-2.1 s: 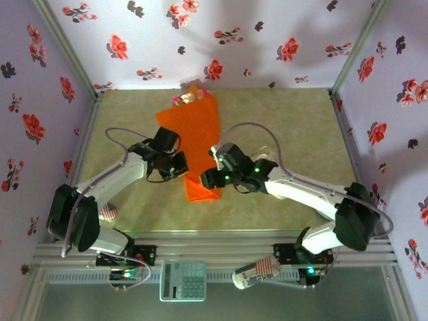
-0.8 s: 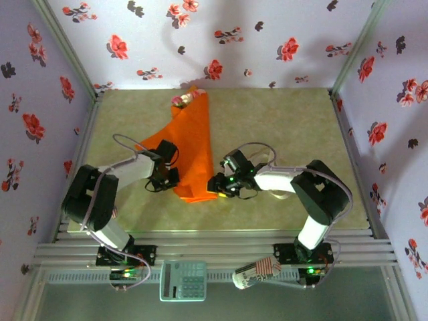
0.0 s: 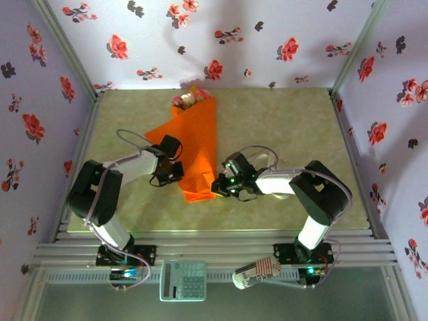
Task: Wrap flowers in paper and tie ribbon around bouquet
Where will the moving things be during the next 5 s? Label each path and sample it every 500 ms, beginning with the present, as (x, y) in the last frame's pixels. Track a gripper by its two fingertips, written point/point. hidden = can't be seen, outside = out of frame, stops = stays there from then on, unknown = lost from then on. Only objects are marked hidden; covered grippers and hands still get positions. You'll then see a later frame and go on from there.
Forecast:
robot's left gripper: (178, 179)/(178, 179) (179, 177)/(179, 177) (180, 177)/(180, 177) (177, 178)/(177, 178) (175, 177)/(179, 176) (194, 175)/(196, 174) (190, 193)/(190, 192) stops
robot's right gripper: (211, 191)/(213, 191) (211, 185)/(219, 188) (213, 182)/(213, 183) (211, 183)/(215, 184) (213, 184)/(213, 184) (213, 184)/(213, 184) (209, 182)/(214, 184) (209, 181)/(209, 182) (210, 171)/(210, 171) (207, 166)/(213, 170) (211, 183)/(212, 183)

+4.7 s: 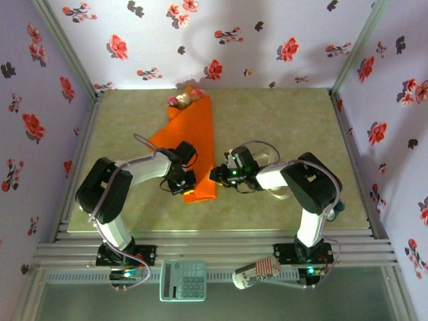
flower bouquet in orange paper: (189, 144) (192, 144) (194, 144) (193, 144) (189, 142) (188, 141) (186, 139) (191, 140) (204, 141) stops
robot's right gripper: (209, 178)/(213, 180) (208, 184)/(214, 188) (207, 190)/(212, 193) (212, 175)/(213, 176) (209, 165)/(210, 166) (207, 151)/(208, 152) (205, 138)/(207, 139) (209, 128)/(209, 129) (229, 138)/(231, 141) (229, 131)/(230, 133) (235, 124)/(235, 124)

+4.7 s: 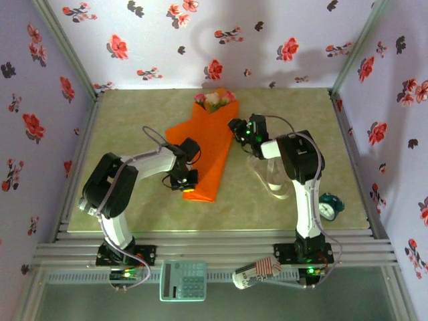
cream satin ribbon: (270, 172) (270, 172) (270, 172) (270, 172) (270, 172) (270, 172) (270, 172) (270, 164) (269, 156) (249, 154) (212, 165)
robot's left gripper: (191, 190)/(191, 190) (191, 189)/(191, 189) (192, 189)/(192, 189) (192, 189)/(192, 189) (199, 188)/(199, 188) (198, 180)/(204, 178) (199, 174)/(206, 172) (200, 171)/(205, 169) (212, 157)/(218, 153) (199, 136)/(205, 129) (154, 146)/(161, 136)
robot's right gripper: (229, 124)/(232, 129) (235, 117)/(237, 121) (237, 112)/(239, 116) (238, 106)/(241, 113) (274, 123)/(278, 128) (266, 153)/(271, 159) (266, 152)/(268, 159) (269, 155)/(269, 156) (273, 133)/(274, 133) (241, 114)/(241, 114) (171, 163)/(177, 163)

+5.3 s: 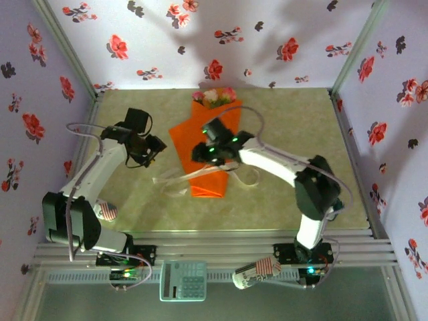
cream satin ribbon: (204, 176) (204, 176) (204, 176) (201, 170) (200, 169) (199, 168) (208, 167) (238, 158) (238, 166) (237, 169) (237, 170)
robot's left gripper: (154, 159)/(162, 150) (154, 179)/(165, 170) (156, 188)/(164, 176) (157, 170)/(157, 170) (158, 160)/(158, 160) (158, 160)/(158, 160) (158, 160)/(158, 160) (146, 154)/(146, 154) (146, 177)/(154, 161) (192, 177)/(205, 164) (200, 174)/(206, 165)
robot's right gripper: (194, 159)/(204, 161) (204, 170)/(212, 173) (205, 173)/(211, 176) (182, 181)/(192, 183) (166, 185)/(178, 186) (165, 179)/(174, 181) (182, 169)/(183, 169) (305, 127)/(306, 127) (292, 156)/(303, 164) (270, 152)/(282, 158) (231, 159)/(240, 166)

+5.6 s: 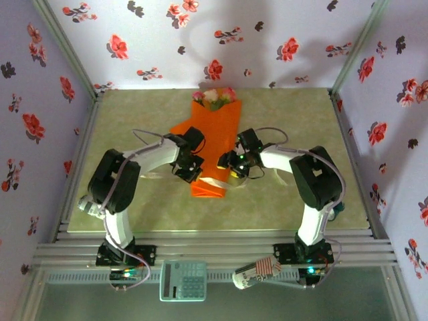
flower bouquet in orange paper: (208, 140) (207, 139) (205, 138) (209, 133) (213, 132) (219, 146) (222, 149) (225, 150) stops
cream satin ribbon: (236, 172) (234, 173) (232, 174) (230, 176) (226, 173) (222, 165) (221, 164) (220, 164) (220, 165) (219, 163) (218, 161)
robot's left gripper: (198, 178)/(198, 178) (194, 187)/(194, 187) (193, 187)/(193, 187) (187, 201)/(187, 201) (175, 178)/(175, 178) (171, 149)/(171, 149) (164, 149)/(164, 149) (163, 150)/(163, 150) (152, 161)/(161, 150) (137, 167)/(145, 153) (146, 161)/(146, 156)
robot's right gripper: (219, 167)/(228, 173) (212, 169)/(221, 176) (212, 175)/(213, 176) (213, 165)/(214, 166) (216, 158)/(217, 159) (227, 181)/(228, 182) (229, 185)/(231, 187) (270, 155)/(279, 165) (291, 165)/(299, 175) (284, 154)/(293, 162) (284, 152)/(293, 160)

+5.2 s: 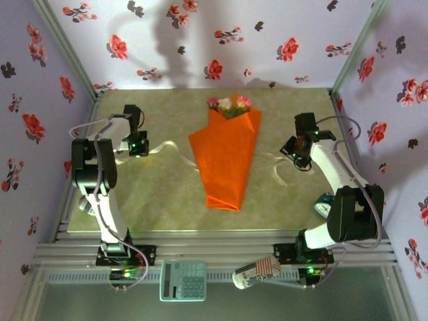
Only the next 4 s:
cream satin ribbon: (218, 160) (236, 155) (245, 154) stops
robot's left gripper: (147, 153)/(147, 153) (211, 128)/(211, 128) (242, 144)/(242, 144) (245, 134)/(260, 134) (206, 147)/(219, 142) (195, 151)/(207, 144) (194, 169)/(203, 156) (195, 167)/(199, 158) (192, 165)/(195, 159)
robot's right gripper: (286, 153)/(295, 161) (290, 153)/(299, 161) (289, 168)/(298, 175) (295, 161)/(304, 173) (306, 159)/(313, 172) (309, 161)/(314, 173) (309, 172)/(309, 172) (304, 165)/(304, 166) (301, 164)/(301, 165)

